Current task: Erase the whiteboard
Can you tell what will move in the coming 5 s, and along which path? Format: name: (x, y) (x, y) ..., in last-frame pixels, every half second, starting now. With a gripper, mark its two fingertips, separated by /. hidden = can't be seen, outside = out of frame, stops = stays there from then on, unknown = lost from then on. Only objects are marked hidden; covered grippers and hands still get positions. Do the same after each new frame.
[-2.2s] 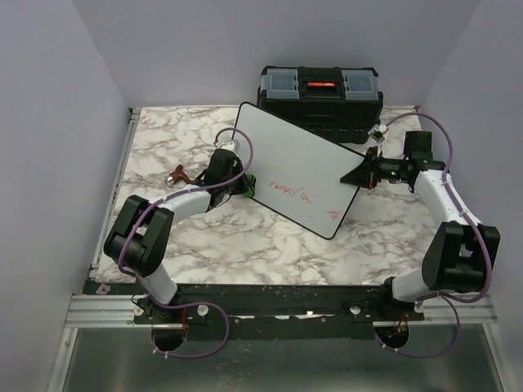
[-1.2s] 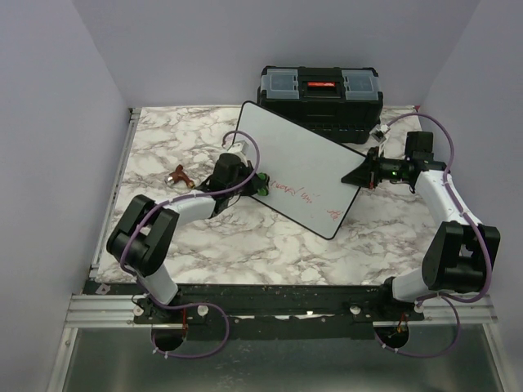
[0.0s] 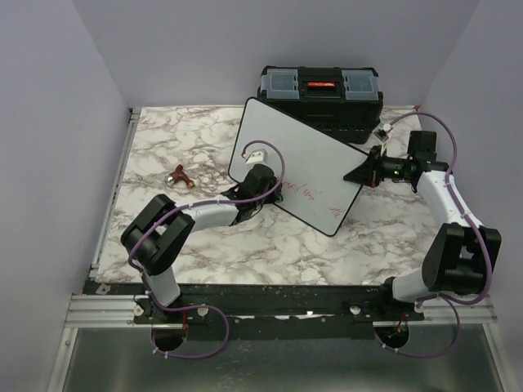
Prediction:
green and black eraser: (276, 192) (282, 178) (266, 186) (264, 189) (272, 191) (273, 188) (272, 185) (270, 183) (272, 182) (287, 190) (269, 188)
robot's left gripper: (279, 190)/(279, 190) (283, 172)/(283, 172) (266, 183)/(266, 183) (262, 187)/(262, 187) (277, 190)/(277, 190) (266, 183)/(266, 183) (287, 189)/(287, 189) (267, 178)/(267, 178) (279, 183)/(279, 183) (289, 191)/(289, 191) (271, 188)/(271, 188)

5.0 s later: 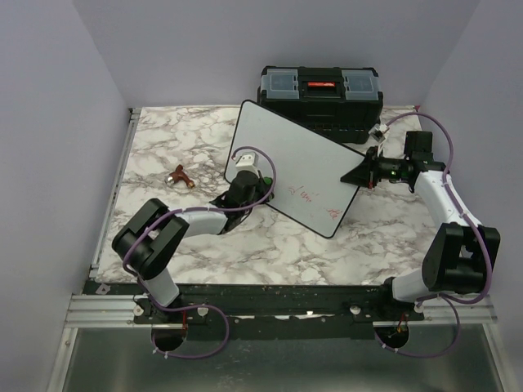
green and black eraser: (267, 188) (285, 193) (291, 192) (293, 187) (300, 188) (302, 189) (298, 184) (305, 194) (299, 190) (307, 193) (319, 197)
robot's left gripper: (270, 187)/(270, 187) (289, 194)/(289, 194) (294, 196)/(294, 196) (290, 178)/(290, 178) (306, 195)/(306, 195) (299, 184)/(299, 184) (297, 184)/(297, 184) (309, 196)/(309, 196) (295, 187)/(295, 187) (305, 193)/(305, 193) (326, 195)/(326, 195)

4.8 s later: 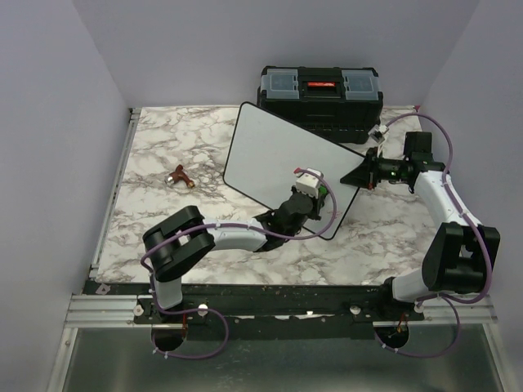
green and black eraser: (321, 197) (315, 196) (303, 206) (299, 204) (288, 200) (300, 206) (285, 202) (299, 207) (313, 210) (325, 211) (319, 206)
robot's left gripper: (322, 195)/(322, 195) (318, 196)/(318, 196) (306, 206)/(306, 206) (300, 203)/(300, 203) (289, 197)/(289, 197) (305, 205)/(305, 205) (284, 200)/(284, 200) (303, 209)/(303, 209) (299, 205)/(299, 205) (335, 210)/(335, 210) (314, 203)/(314, 203)

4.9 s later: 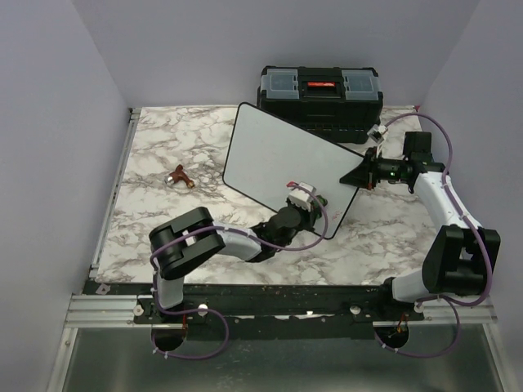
black-framed whiteboard: (291, 170) (293, 168) (293, 169) (291, 170) (289, 173) (290, 171) (290, 172) (291, 171) (290, 172) (288, 177) (286, 179)
green and black eraser: (319, 206) (319, 205) (328, 198) (332, 204) (336, 222) (335, 220) (326, 221) (307, 218) (299, 207) (327, 209) (332, 211)
robot's left gripper: (319, 205)/(319, 205) (323, 204)/(323, 204) (332, 198)/(332, 198) (340, 205)/(340, 205) (338, 218)/(338, 218) (337, 213)/(337, 213) (326, 217)/(326, 217) (306, 222)/(306, 222) (291, 201)/(291, 201) (326, 203)/(326, 203) (331, 208)/(331, 208)

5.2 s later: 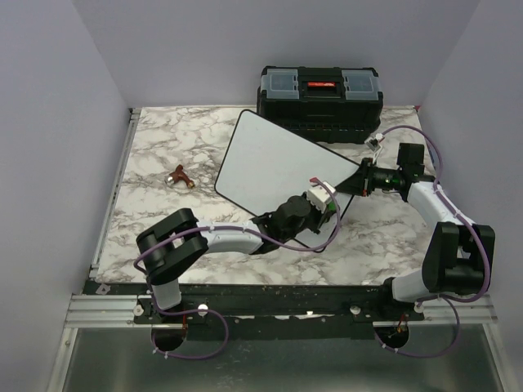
green and black eraser: (329, 212) (333, 233) (329, 217) (333, 194) (338, 214) (339, 220) (335, 205) (337, 212) (333, 225) (305, 217) (273, 194)
robot's left gripper: (331, 212)/(331, 212) (331, 240)/(331, 240) (326, 215)/(326, 215) (335, 193)/(335, 193) (348, 233)/(348, 233) (339, 228)/(339, 228) (336, 206)/(336, 206) (340, 215)/(340, 215) (334, 231)/(334, 231) (303, 220)/(303, 220) (257, 186)/(257, 186)

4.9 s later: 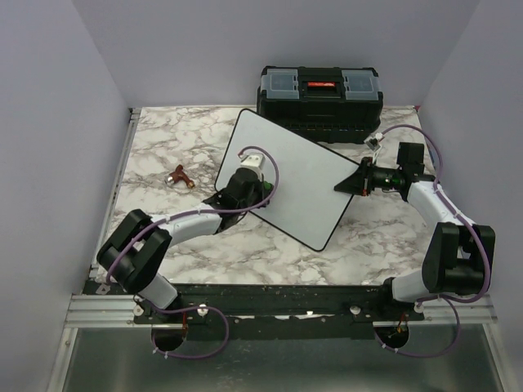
black-framed whiteboard: (286, 179) (286, 181) (286, 183) (289, 177) (292, 171) (302, 126) (317, 140) (321, 154) (324, 144) (331, 153) (328, 153)
green and black eraser: (266, 192) (302, 202) (337, 212) (274, 165) (286, 176) (242, 183) (225, 196) (225, 201) stops
robot's left gripper: (267, 192)/(267, 192) (264, 177)/(264, 177) (338, 211)/(338, 211) (271, 162)/(271, 162) (302, 185)/(302, 185) (235, 172)/(235, 172) (226, 194)/(226, 194) (227, 200)/(227, 200) stops
robot's right gripper: (335, 187)/(335, 186) (338, 185)/(338, 185) (335, 188)/(335, 188) (337, 186)/(337, 186) (341, 178)/(341, 178) (352, 131)/(353, 130) (362, 148)/(363, 148) (368, 167)/(369, 167) (374, 151)/(375, 151) (375, 170)/(375, 170) (372, 178)/(375, 177)

